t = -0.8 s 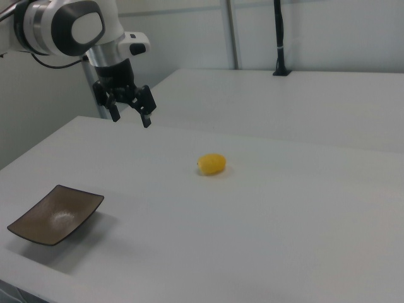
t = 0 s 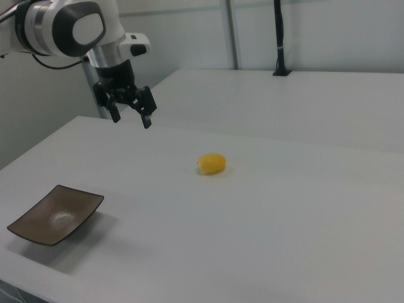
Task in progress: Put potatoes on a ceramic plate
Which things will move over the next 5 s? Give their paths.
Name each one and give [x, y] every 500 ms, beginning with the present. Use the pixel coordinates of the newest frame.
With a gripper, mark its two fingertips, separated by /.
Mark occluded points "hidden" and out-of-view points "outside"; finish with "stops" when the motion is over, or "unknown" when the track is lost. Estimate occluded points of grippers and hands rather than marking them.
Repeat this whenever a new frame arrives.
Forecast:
yellow potato: [211, 163] [211, 163] [211, 163] [211, 163] [211, 163] [211, 164] [209, 164] [208, 164] [198, 152] [180, 131] [152, 124]
gripper: [148, 126]/[120, 121] [154, 128]/[129, 120] [181, 119]/[163, 108] [203, 127]/[186, 115] [221, 149]/[204, 139] [225, 163]/[208, 153] [225, 170]/[208, 160] [222, 169]/[211, 163] [222, 149]/[211, 142] [205, 130]/[195, 124] [171, 132]/[158, 126]

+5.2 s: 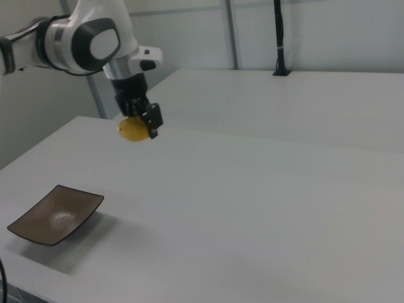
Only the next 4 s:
yellow potato: [134, 129] [102, 152] [69, 176] [50, 197] [54, 216] [55, 214] [53, 215] stops
gripper: [154, 138]/[140, 132] [110, 162]/[95, 158] [74, 186]/[61, 182] [68, 204]/[56, 200] [69, 211]/[53, 206] [74, 186]/[55, 181] [99, 137]/[83, 129] [130, 128]/[108, 121] [143, 124]/[115, 121]

